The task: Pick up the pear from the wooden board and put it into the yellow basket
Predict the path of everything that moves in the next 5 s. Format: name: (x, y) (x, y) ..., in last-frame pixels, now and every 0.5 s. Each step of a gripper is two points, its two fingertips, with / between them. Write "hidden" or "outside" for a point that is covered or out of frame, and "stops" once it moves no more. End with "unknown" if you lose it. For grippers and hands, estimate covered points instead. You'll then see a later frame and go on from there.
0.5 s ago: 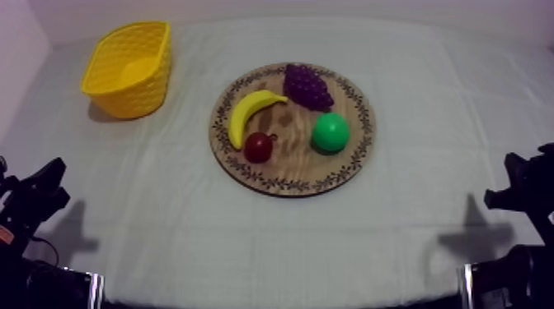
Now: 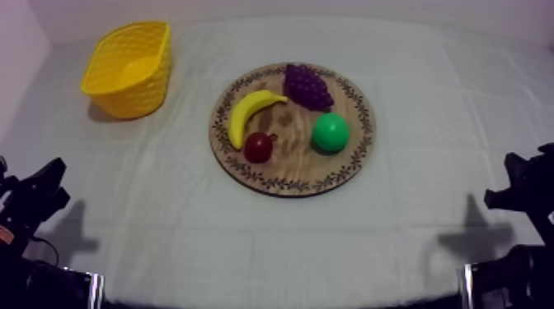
green round pear: (330, 132) (330, 132) (330, 132) (330, 132) (330, 132) (330, 132) (330, 132) (330, 132) (330, 132) (330, 133) (312, 117)
robot's left gripper: (62, 165)/(62, 165) (59, 166)/(59, 166) (57, 117)/(57, 117) outside (253, 11)/(256, 10) (291, 85)/(302, 85) (261, 89)/(326, 80) (260, 100)/(326, 93) (281, 116)/(339, 113) (297, 131)/(346, 131) (298, 123)/(336, 124)

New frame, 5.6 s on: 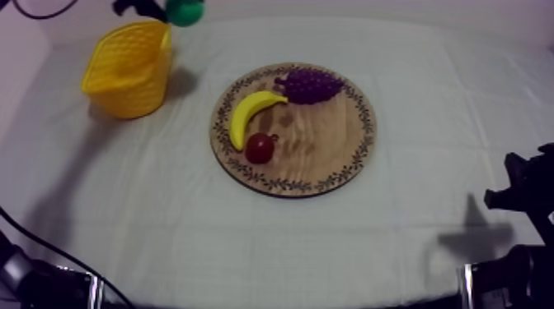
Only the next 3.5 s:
green round pear: (184, 9) (126, 41) (126, 66) (129, 76) stops
robot's left gripper: (159, 28)/(195, 13) (103, 58)/(131, 42) (115, 85)/(142, 71) (110, 70)/(132, 58) (78, 27)/(78, 27) (25, 88)/(26, 88) (54, 163)/(54, 163) (53, 163)/(54, 163)

